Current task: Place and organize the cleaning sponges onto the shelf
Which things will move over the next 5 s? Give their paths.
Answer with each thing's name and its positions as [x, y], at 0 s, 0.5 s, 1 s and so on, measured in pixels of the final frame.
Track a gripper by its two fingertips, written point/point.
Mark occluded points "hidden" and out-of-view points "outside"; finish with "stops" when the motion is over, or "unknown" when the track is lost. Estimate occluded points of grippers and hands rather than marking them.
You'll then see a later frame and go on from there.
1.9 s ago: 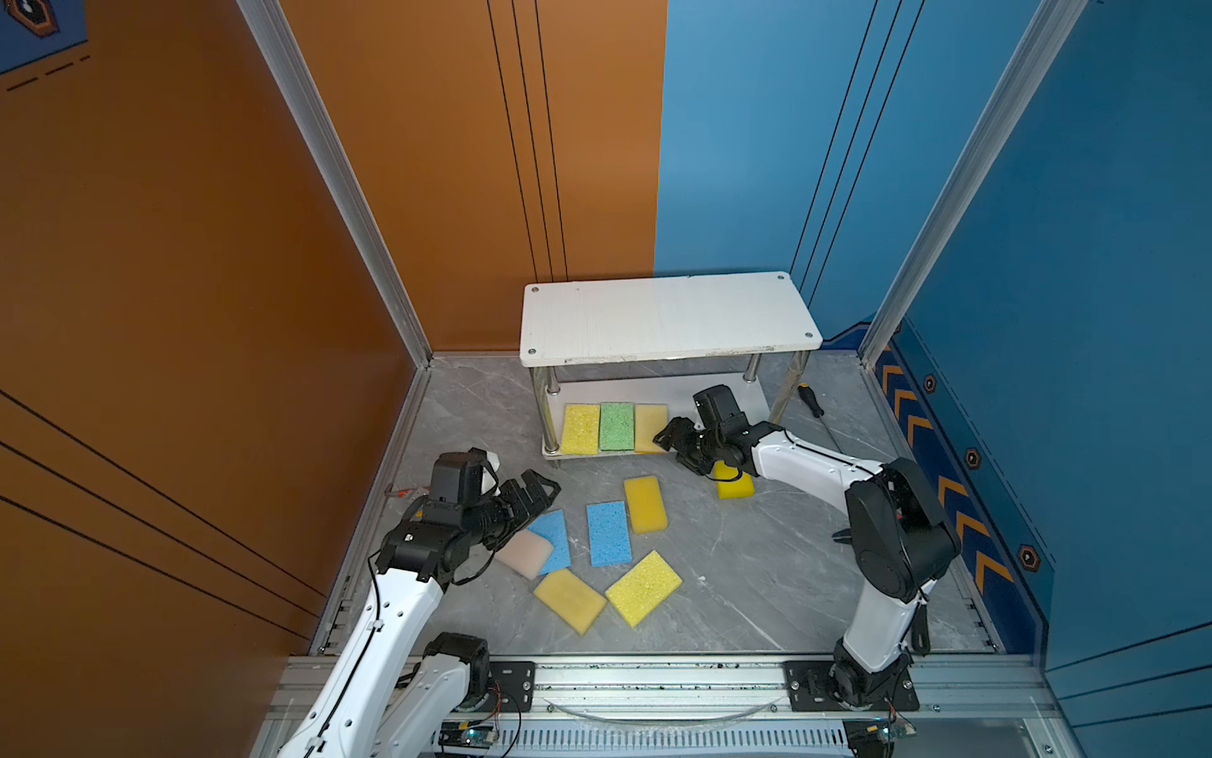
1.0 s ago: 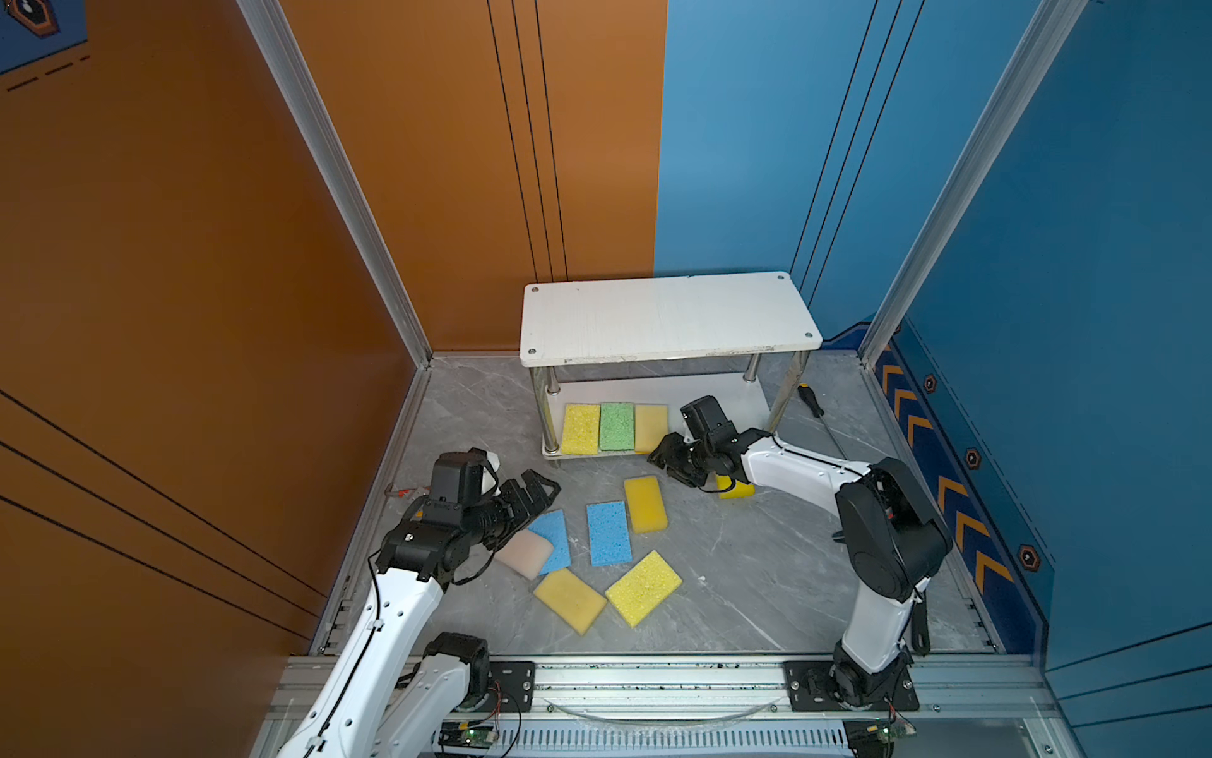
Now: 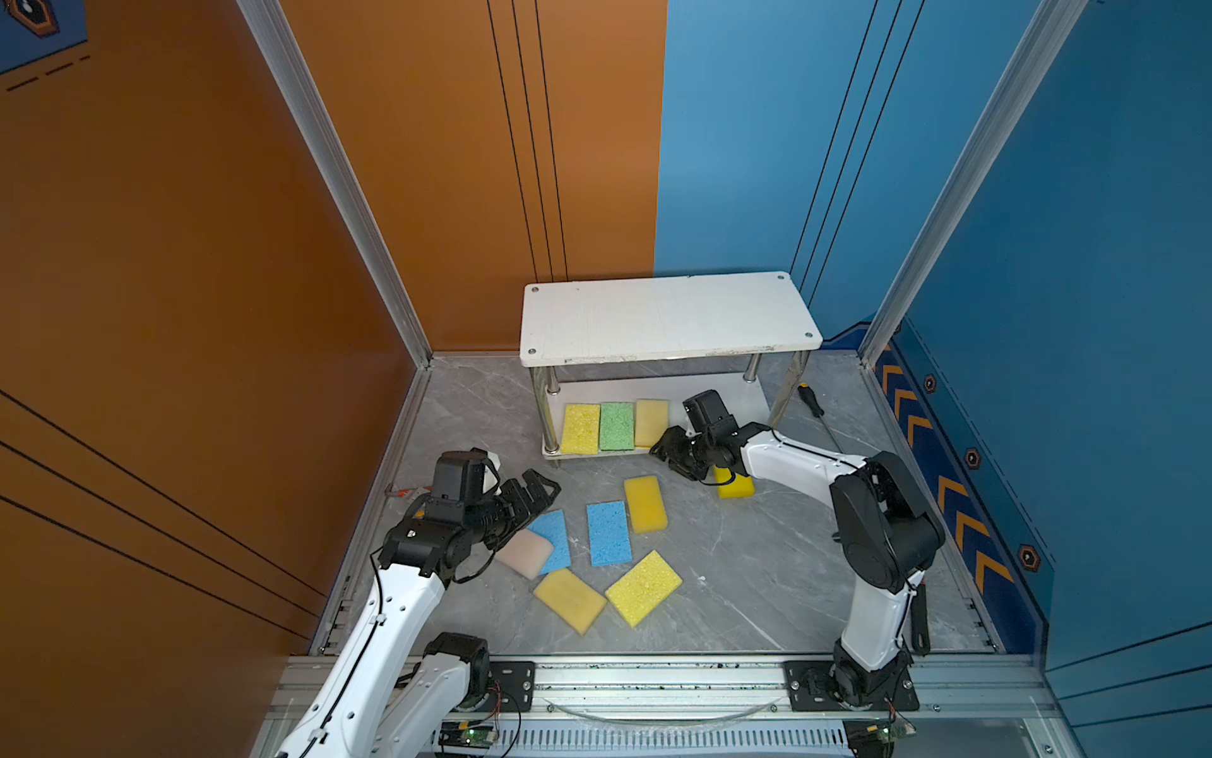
golden yellow rectangular sponge: [646, 504] [646, 504] [647, 501] [649, 498] [648, 498] [625, 504] [615, 498] [611, 484] [609, 473] [608, 464] [611, 463]
robot's left gripper: [524, 518]/[558, 487] [531, 521]/[566, 492] [537, 524]/[570, 493] [544, 522]/[576, 492] [586, 510]/[614, 483] [600, 491]/[619, 466] [608, 478]/[615, 468] [602, 463]/[605, 458] [601, 445]/[603, 440] stops
robot's right gripper: [651, 452]/[669, 464] [653, 497]/[677, 505] [652, 518]/[669, 520] [663, 518]/[667, 518] [667, 513]/[669, 514] [645, 519]/[647, 520] [636, 515]/[638, 516] [632, 501]/[650, 509] [621, 485]/[635, 496] [615, 477]/[628, 488] [619, 478]/[624, 483]

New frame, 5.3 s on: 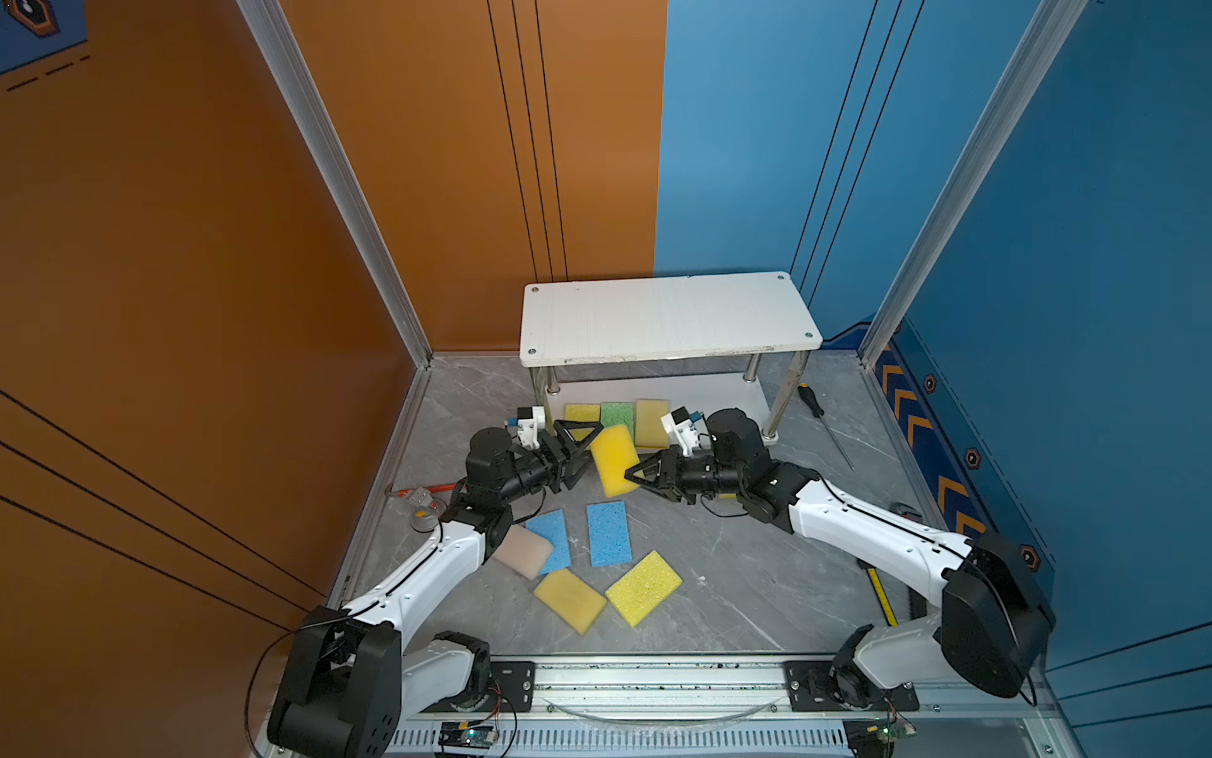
golden yellow rectangular sponge: [615, 460] [693, 436] [691, 421] stops
robot's left gripper: [595, 452]/[601, 426] [569, 475]/[591, 447] [552, 487]/[576, 458] [548, 490]/[572, 460] [545, 489]/[569, 459] [545, 493]/[568, 461] [545, 493]/[568, 461] [545, 496]/[568, 463] [557, 507]/[586, 477] [560, 532]/[591, 506] [561, 539]/[594, 514]
robot's right gripper: [626, 475]/[631, 479] [695, 450]/[702, 455] [694, 432]/[701, 436] [691, 428]/[698, 432] [688, 424]/[703, 434] [689, 424]/[709, 437] [688, 426]/[709, 440] [690, 427]/[711, 440] [699, 480]/[726, 491] [666, 548]/[697, 554] [660, 580]/[694, 588]

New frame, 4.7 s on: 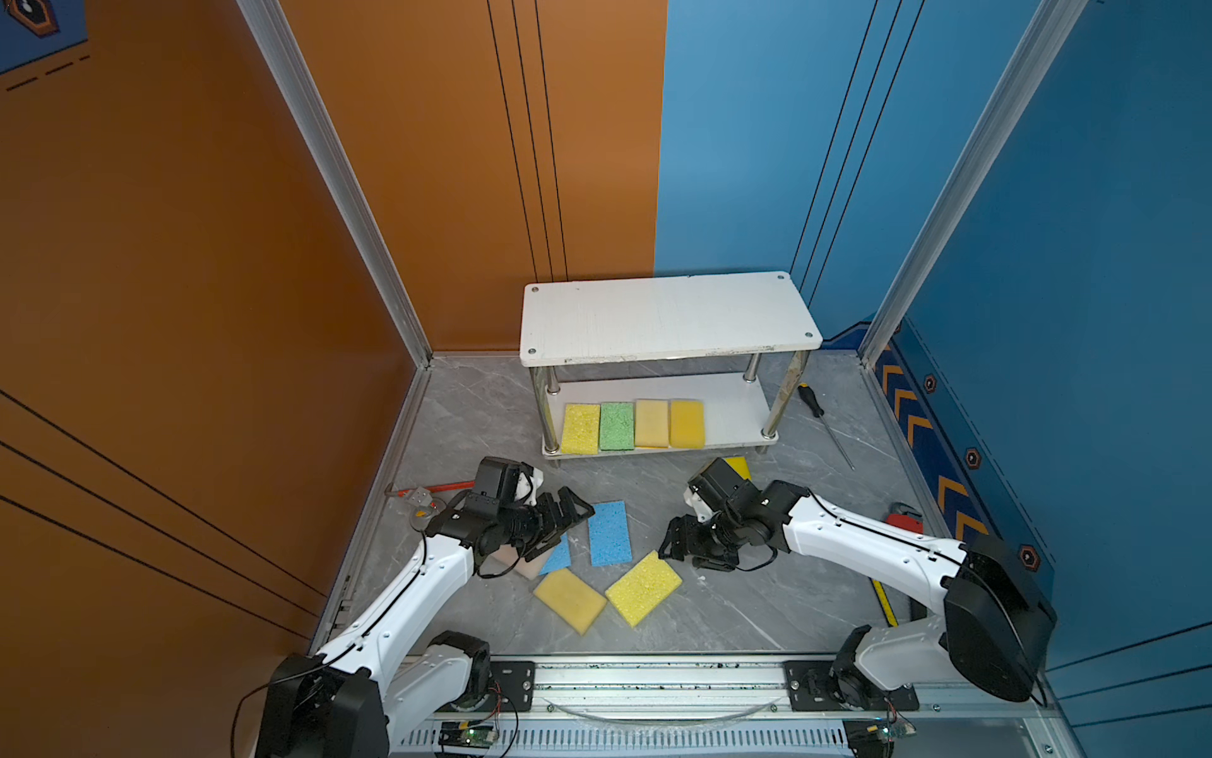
bright yellow square sponge: [733, 478] [733, 478] [733, 478] [733, 478] [733, 478] [733, 477] [735, 476] [714, 486] [692, 493] [667, 489] [655, 487]
robot's left gripper: [561, 537]/[593, 511] [559, 540]/[591, 513] [562, 544]/[593, 517] [564, 534]/[595, 508] [566, 534]/[597, 507] [566, 533]/[596, 506] [564, 533]/[595, 506] [589, 529]/[619, 507] [625, 496]/[649, 474] [638, 491]/[658, 471] [643, 484]/[655, 471]
robot's right gripper: [660, 557]/[692, 564] [663, 593]/[697, 601] [694, 562]/[726, 577] [752, 505]/[780, 518] [747, 485]/[771, 496] [741, 480]/[758, 489] [744, 482]/[747, 483] [730, 495]/[733, 496] [704, 498]/[706, 499] [682, 496]/[684, 497] [669, 493]/[671, 493]

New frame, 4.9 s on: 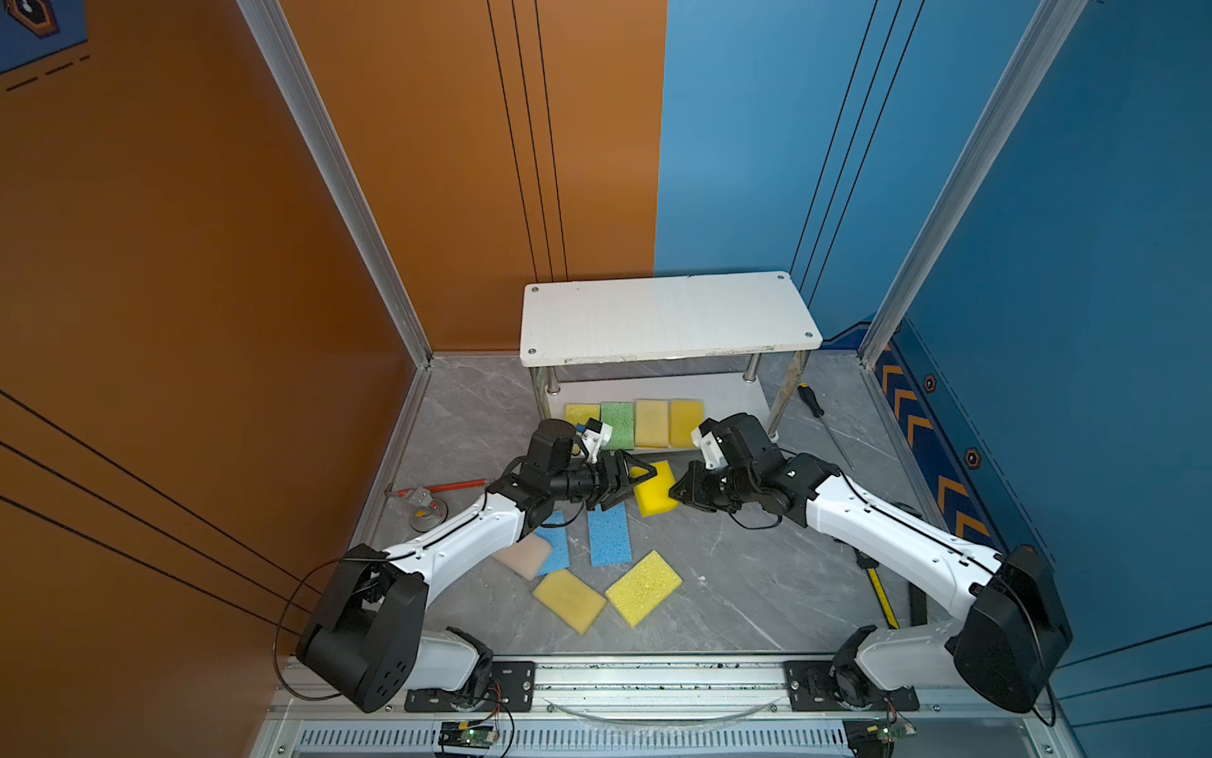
bright yellow square sponge: [655, 489] [653, 481] [653, 458] [655, 440] [661, 440] [663, 442] [693, 432] [729, 427] [728, 428] [722, 424] [722, 413]
robot's left gripper: [641, 487]/[656, 472] [642, 475]/[648, 468] [639, 454]/[643, 446] [643, 436]/[645, 428] [651, 438]/[653, 429] [651, 440]/[653, 432] [647, 454]/[654, 429] [615, 478]/[632, 454] [578, 481]/[596, 455] [564, 485]/[580, 457] [566, 486]/[582, 457]
robot's right gripper: [670, 494]/[672, 495] [665, 489]/[669, 491] [676, 469]/[693, 485] [669, 447]/[680, 466] [664, 440]/[671, 454] [671, 444]/[674, 452] [692, 434]/[695, 440] [742, 428]/[747, 434] [729, 426]/[734, 432] [724, 423]/[730, 430] [721, 414]/[732, 420]

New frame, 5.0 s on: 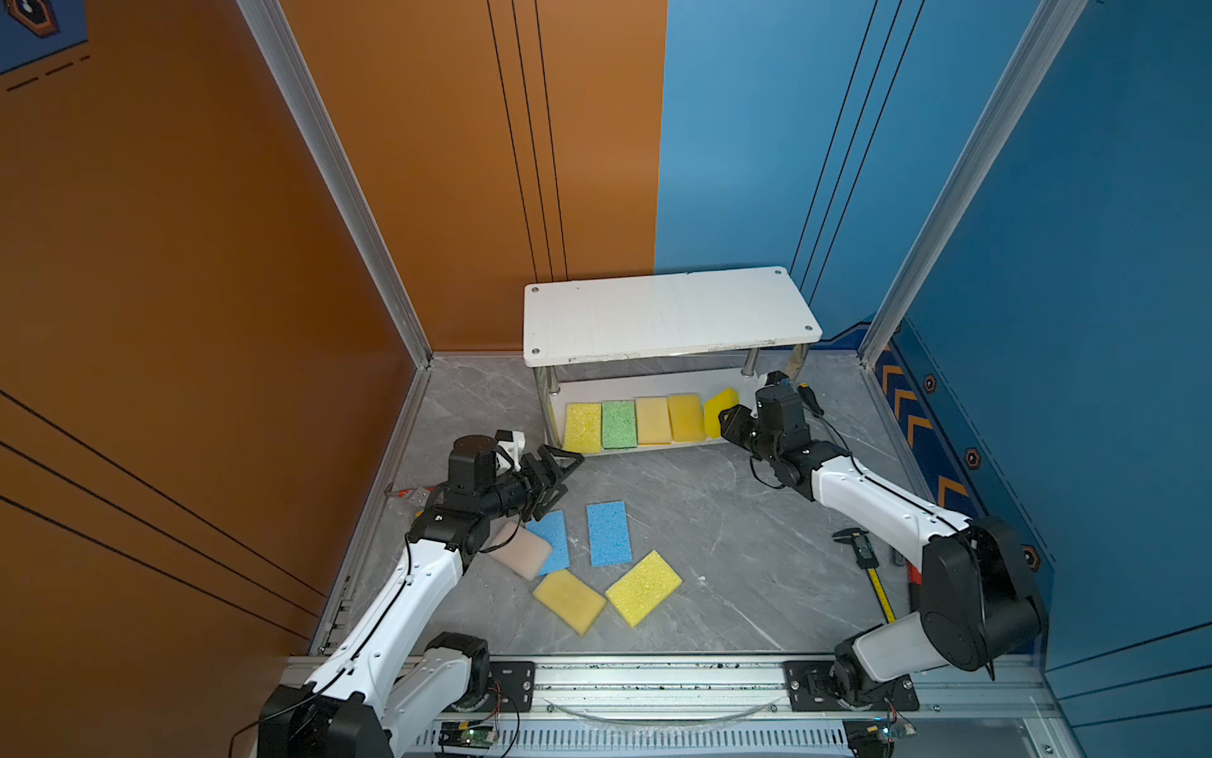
bright yellow square sponge: [722, 413] [737, 411] [730, 408] [728, 410] [732, 417] [739, 424] stops
robot's right gripper: [720, 414]/[732, 420] [730, 419]/[745, 420] [723, 414]/[737, 414] [721, 416]/[735, 417] [727, 412]/[751, 417] [734, 418]/[760, 425] [743, 411]/[771, 419] [750, 415]/[778, 426] [746, 433]/[772, 449] [731, 448]/[755, 465] [726, 428]/[749, 445]

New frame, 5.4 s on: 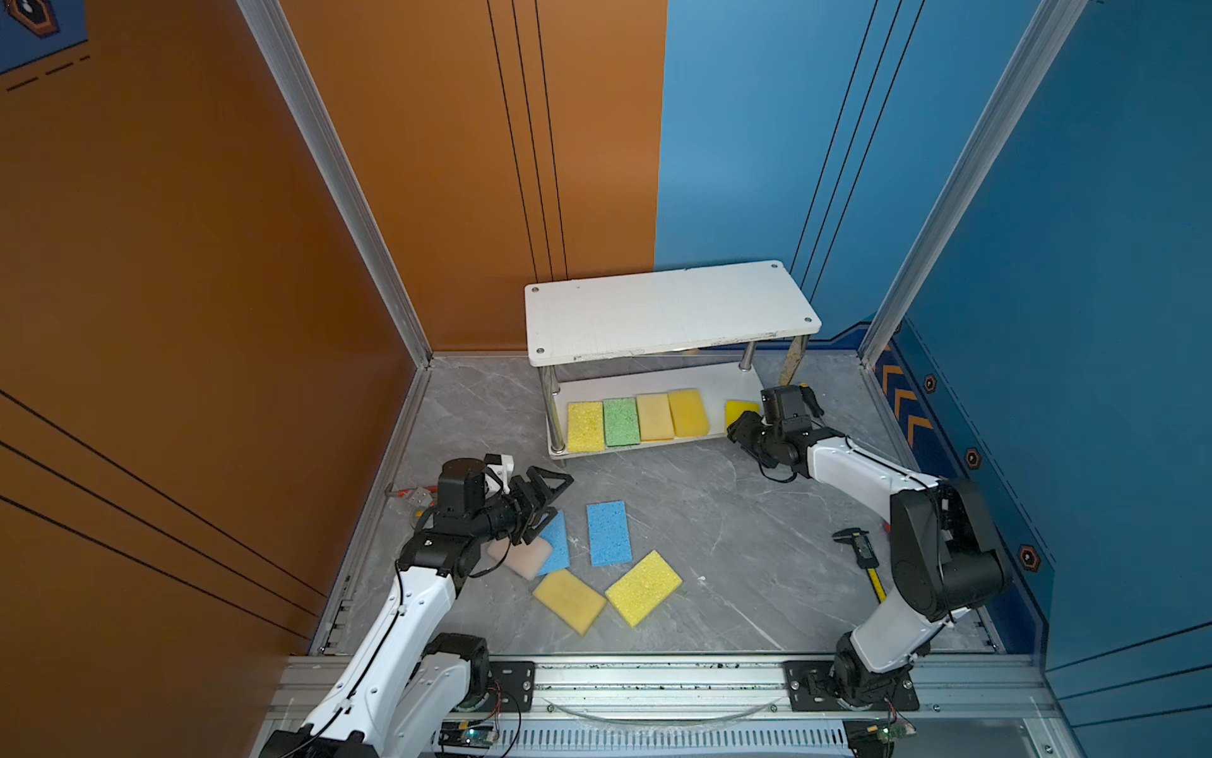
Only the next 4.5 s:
robot's left gripper: [556, 509]/[571, 479] [554, 510]/[570, 480] [551, 511]/[567, 481] [549, 515]/[567, 486] [550, 523]/[571, 494] [553, 530]/[577, 504] stops
robot's right gripper: [729, 429]/[749, 445] [730, 412]/[744, 426] [724, 413]/[741, 428] [687, 471]/[713, 481] [667, 548]/[697, 554] [657, 591]/[693, 596] [649, 599]/[683, 603] [644, 574]/[671, 578] [649, 567]/[669, 569] [645, 561]/[673, 562]

